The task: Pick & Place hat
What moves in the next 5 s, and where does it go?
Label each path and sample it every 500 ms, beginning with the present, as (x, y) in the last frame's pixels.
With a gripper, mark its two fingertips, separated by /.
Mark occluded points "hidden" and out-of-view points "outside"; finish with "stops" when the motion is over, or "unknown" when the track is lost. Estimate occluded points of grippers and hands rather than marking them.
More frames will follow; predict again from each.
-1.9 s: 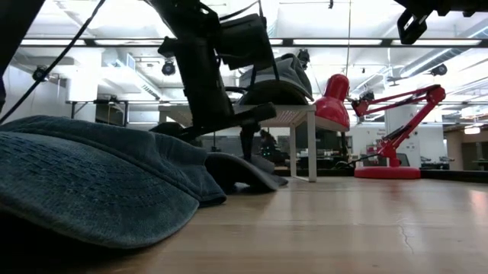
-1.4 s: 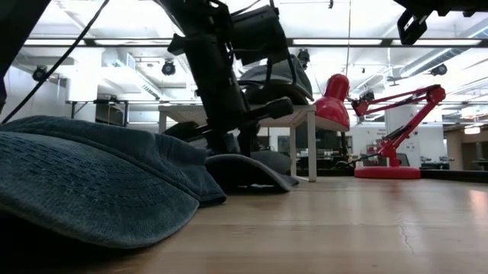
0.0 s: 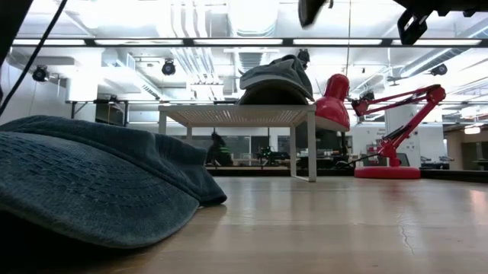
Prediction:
gray baseball cap: (313, 2) (301, 16) (290, 30) (279, 44) (278, 61) (280, 69) stops
robot's left gripper: outside outside outside (282, 33)/(283, 32) (282, 54)/(283, 53) (280, 62)/(291, 57) (275, 54)/(294, 45) (257, 30)/(276, 17) (201, 21)/(224, 12) (129, 59)/(153, 56) (97, 95)/(121, 93)
robot's right gripper: outside outside outside outside outside/(382, 1) stops

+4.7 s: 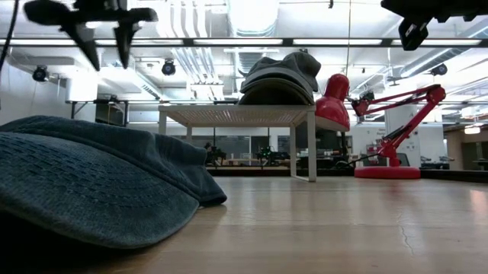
dark blue baseball cap: hidden hidden hidden hidden hidden hidden hidden hidden (132, 76) (173, 51) (200, 72)
robot's left gripper: (105, 71)/(130, 69) (105, 109)/(128, 108) (110, 119)/(130, 119) (101, 142)/(122, 142) (103, 158)/(124, 157) (94, 174)/(109, 173) (107, 169)/(108, 169) (108, 132)/(109, 132) (138, 70)/(139, 70) (177, 48)/(177, 47) (205, 72)/(206, 71)

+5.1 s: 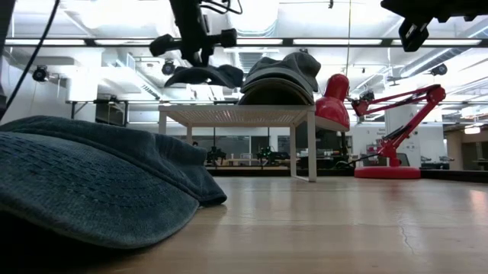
dark blue baseball cap: (205, 76) (206, 84) (207, 91) stops
robot's left gripper: (206, 73)/(207, 73) (206, 82)/(207, 81) (210, 89)/(212, 89) (204, 86)/(218, 83) (198, 67)/(214, 62) (186, 58)/(204, 48) (109, 31)/(137, 21) outside outside outside outside

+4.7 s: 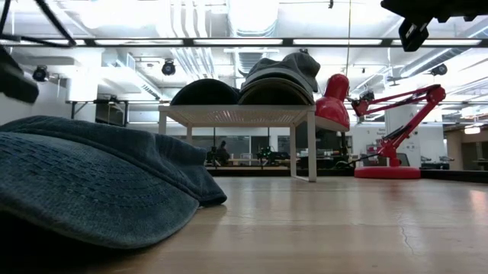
blue denim baseball cap: hidden hidden hidden hidden (2, 108) (11, 68) (50, 30) (141, 27) (186, 17) (213, 14) (213, 27)
robot's left gripper: outside outside outside outside outside outside outside outside outside outside (210, 14)/(211, 14)

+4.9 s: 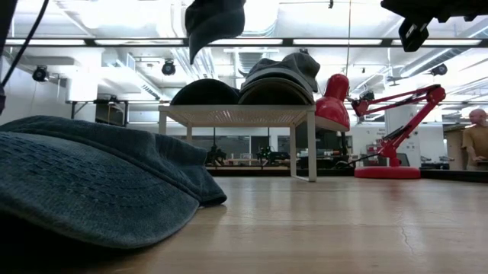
blue denim baseball cap: (213, 24) (210, 38) (205, 48) (208, 59) (208, 70) (207, 80) stops
robot's left gripper: (211, 10)/(211, 10) (208, 31)/(209, 31) (204, 43)/(204, 43) (207, 56)/(208, 55) (211, 73)/(211, 73) (209, 78)/(213, 78) (205, 78)/(217, 77) (202, 64)/(216, 61) (203, 27)/(218, 19) outside outside

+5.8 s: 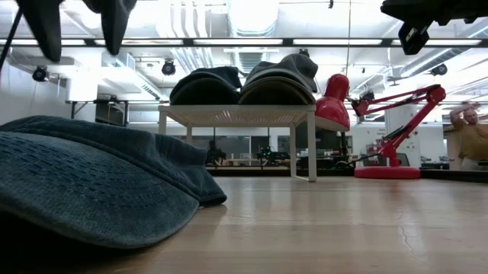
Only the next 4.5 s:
blue denim baseball cap: (91, 179) (92, 179) (95, 179) (102, 179) (131, 181) (225, 57) (225, 3) hidden hidden hidden
robot's left gripper: (62, 45)/(114, 39) (41, 117)/(96, 110) (28, 176)/(85, 166) (71, 177)/(80, 175) (135, 150)/(135, 149) (215, 36)/(215, 36) outside outside outside outside

